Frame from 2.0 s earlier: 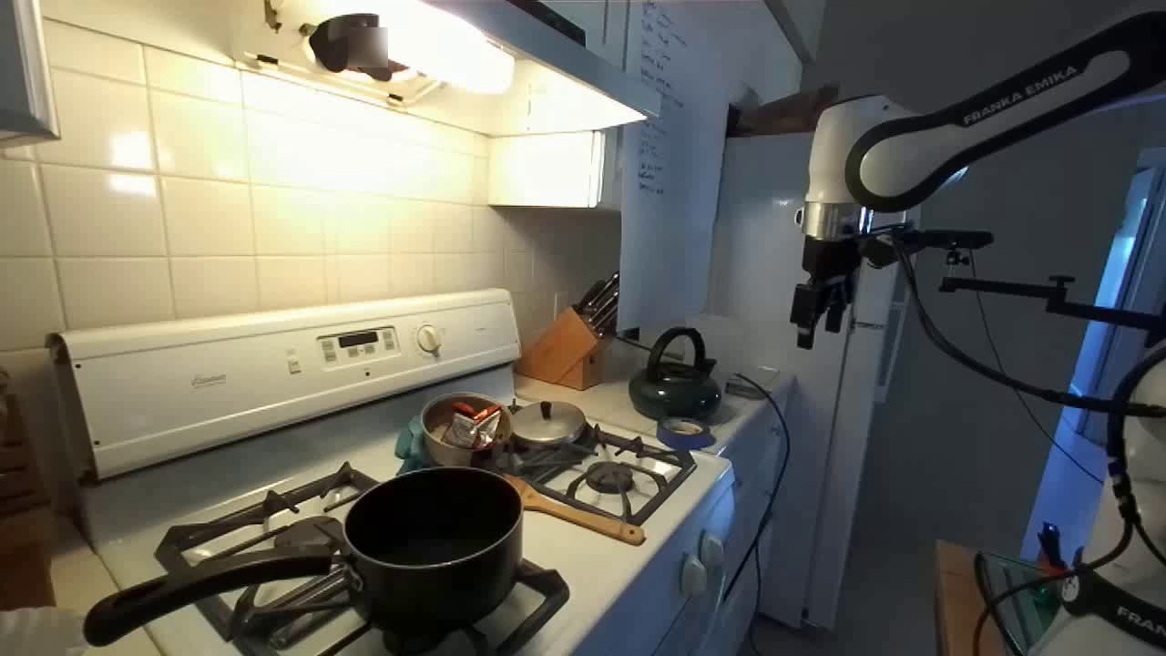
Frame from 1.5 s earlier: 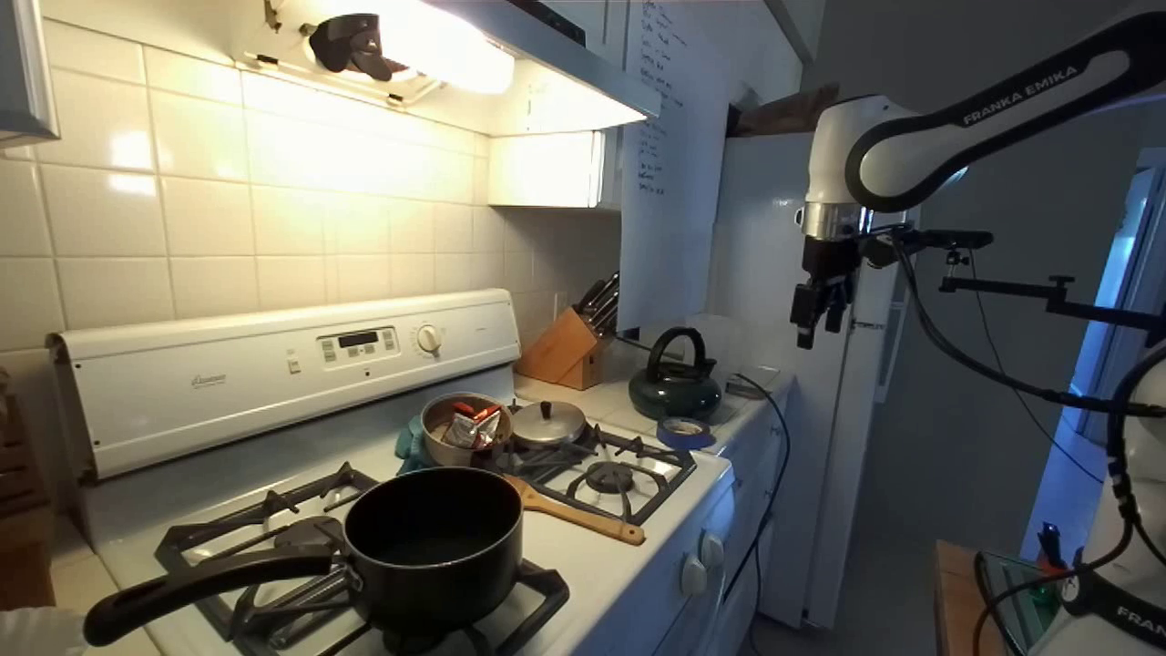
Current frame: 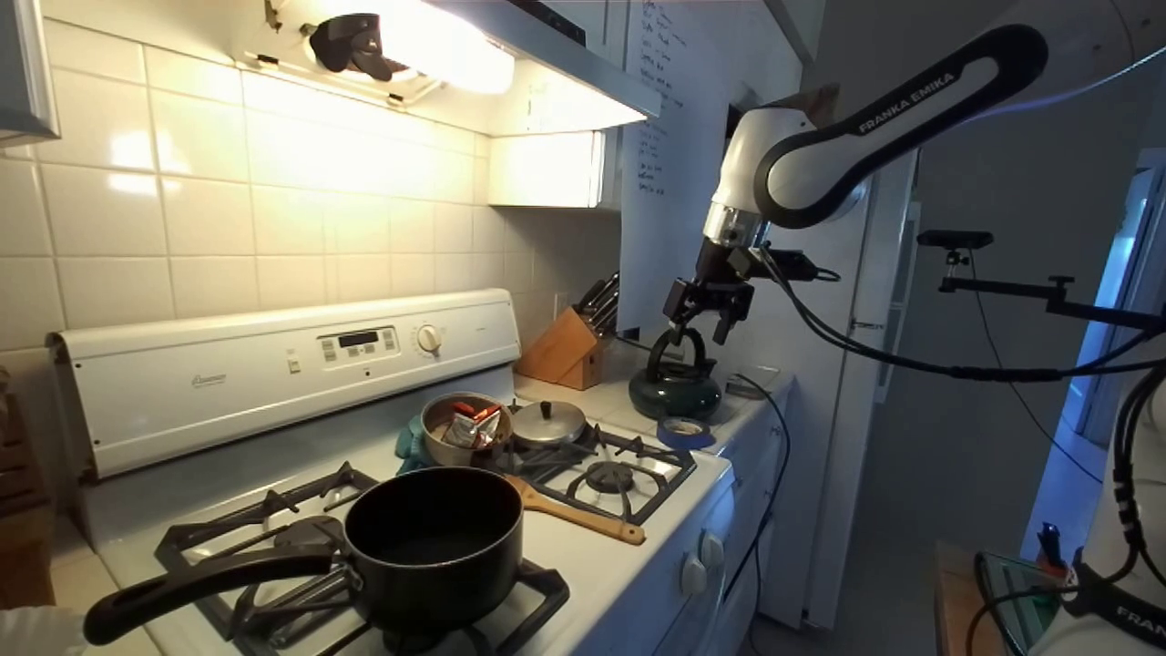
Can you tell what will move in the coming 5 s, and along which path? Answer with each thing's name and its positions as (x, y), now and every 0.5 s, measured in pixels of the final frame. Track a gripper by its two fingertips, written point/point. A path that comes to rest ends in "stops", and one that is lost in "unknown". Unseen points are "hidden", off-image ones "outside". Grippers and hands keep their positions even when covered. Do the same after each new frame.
red and silver snack bag: (472, 426) (472, 426) (472, 426) (472, 426) (472, 426) (472, 426) (472, 426) (475, 424) (547, 412) (619, 399) (682, 393)
gripper: (716, 342)/(675, 343) (702, 362)/(653, 358) (617, 372)/(567, 352) (547, 385)/(501, 360) (505, 405)/(460, 380) (482, 414)/(437, 392) (465, 414)/(443, 403) (458, 407)/(457, 406) (485, 370)/(484, 369) (594, 370)/(593, 370) (710, 377)/(710, 377)

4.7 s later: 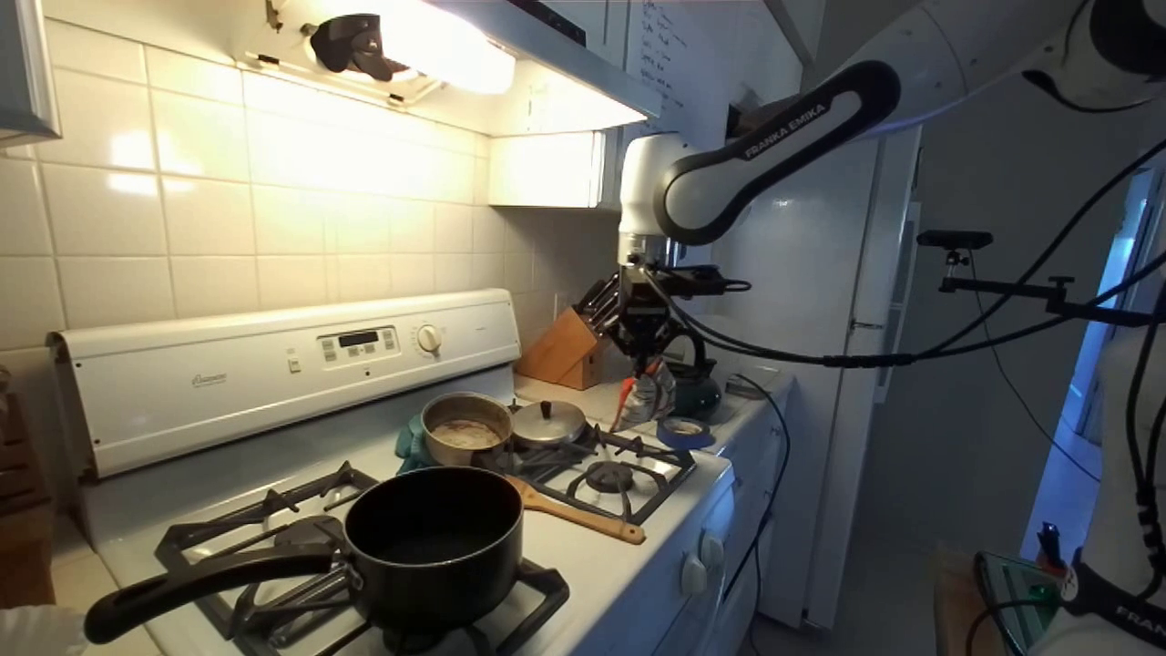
red and silver snack bag: (643, 395) (701, 392) (730, 381) (710, 360) (694, 352) (694, 357) (704, 355) (685, 352) stops
gripper: (640, 376)/(639, 376) (726, 371)/(725, 371) (730, 367)/(729, 367) (721, 341)/(720, 341) (699, 341)/(698, 341) (709, 346)/(708, 346) (716, 345)/(715, 345) (684, 337)/(683, 337) (685, 344)/(685, 344) (707, 347)/(707, 347) (676, 348)/(676, 349)

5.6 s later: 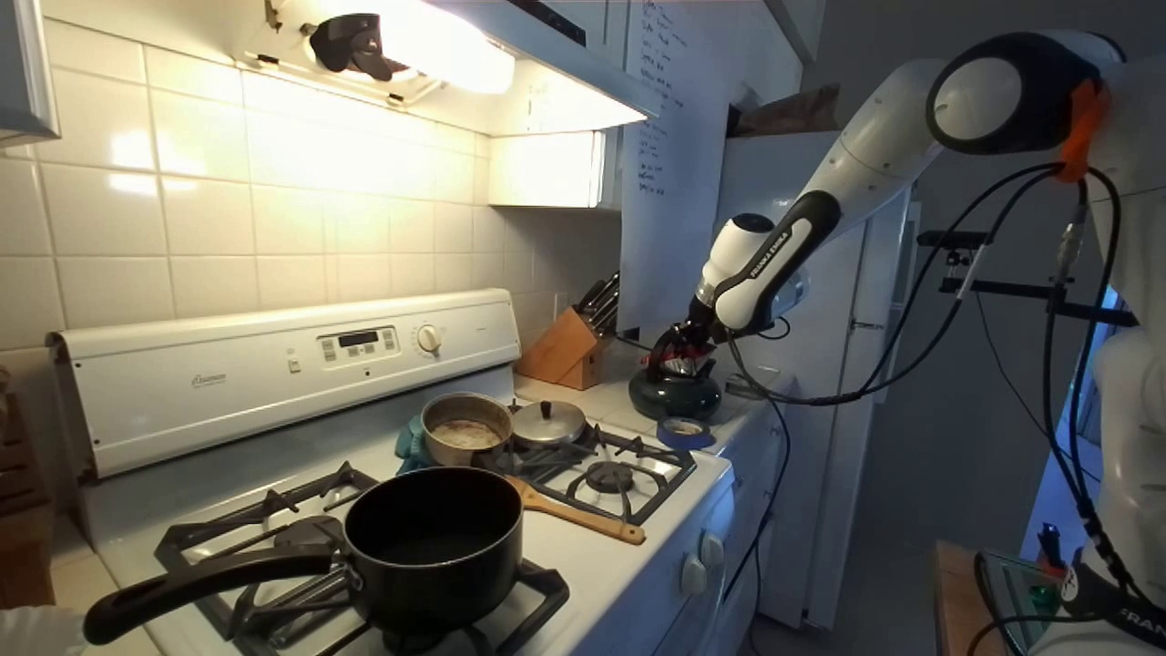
gripper: (694, 348)/(678, 353) (681, 322)/(649, 330) (677, 349)/(647, 358) (629, 371)/(592, 372) (574, 386)/(531, 381) (550, 399)/(505, 394) (552, 397)/(508, 393) (547, 410)/(503, 405) (532, 424)/(499, 421) (517, 429)/(508, 428) (510, 423)/(507, 423)

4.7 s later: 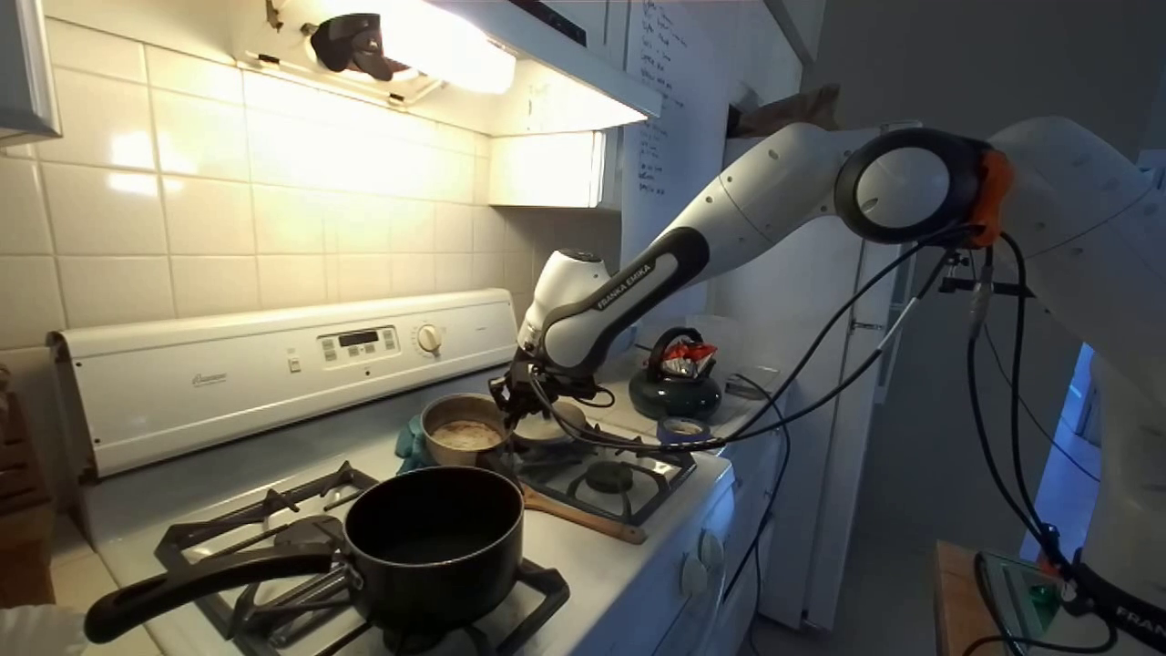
small silver pot: (466, 432) (479, 415) (491, 398) (560, 402) (591, 405) (608, 417) (616, 436) stops
gripper: (512, 425)/(508, 425) (504, 414)/(501, 413) (503, 396)/(500, 394) (618, 393)/(615, 392) (644, 388)/(640, 387) (664, 414)/(660, 413) (663, 429)/(659, 428) (658, 432)/(654, 431) (665, 431)/(642, 423) (655, 407)/(612, 395) (613, 402)/(571, 400)

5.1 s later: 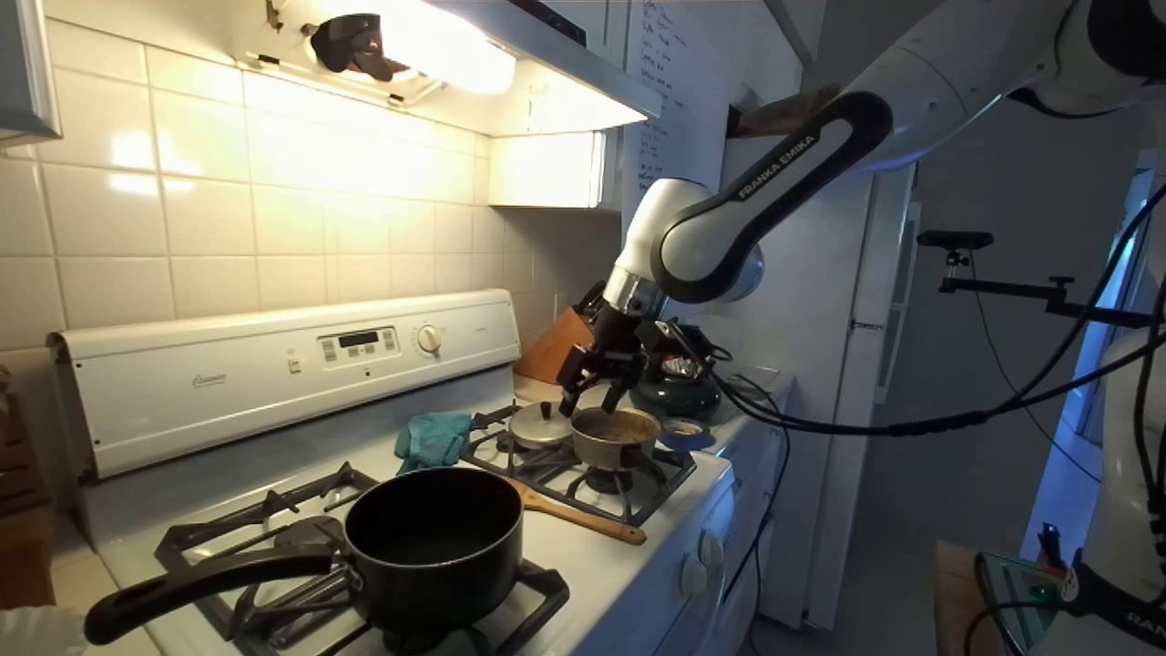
wooden slotted spatula: (561, 508) (561, 508) (561, 508) (561, 508) (561, 508) (561, 508) (561, 508) (560, 509) (551, 506) (520, 461) (531, 425)
gripper: (605, 410)/(566, 412) (579, 459)/(554, 477) (570, 482)/(558, 508) (564, 482)/(549, 509) (569, 485)/(546, 510) (579, 487)/(551, 512) (582, 501)/(556, 524) (571, 511)/(560, 520) (562, 509)/(554, 516) (531, 466)/(521, 470) (541, 430)/(529, 430)

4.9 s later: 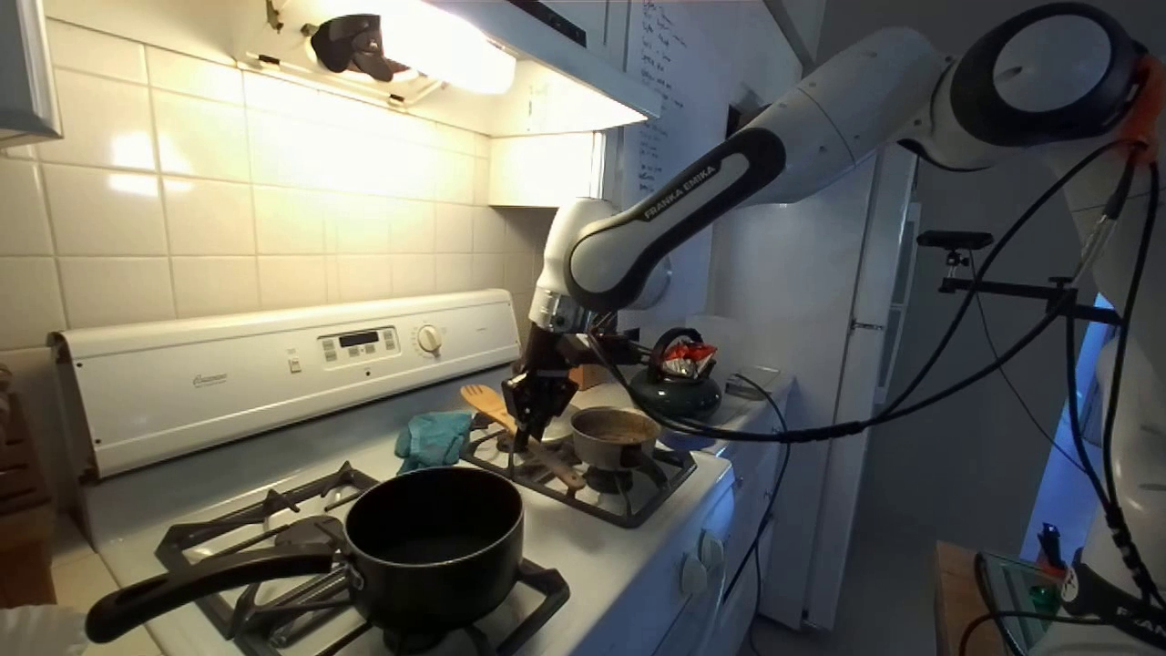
wooden slotted spatula: (521, 434) (557, 401) (579, 379) (595, 370) (599, 381) (601, 406) (604, 413) (606, 414) (607, 415) (600, 406) (592, 396)
gripper: (533, 440)/(522, 442) (566, 406)/(554, 403) (581, 393)/(569, 384) (603, 366)/(594, 354) (602, 382)/(596, 367) (600, 411)/(594, 397) (605, 422)/(598, 409) (617, 428)/(610, 415) (602, 406)/(596, 394) (571, 393)/(565, 381) (568, 380)/(563, 367)

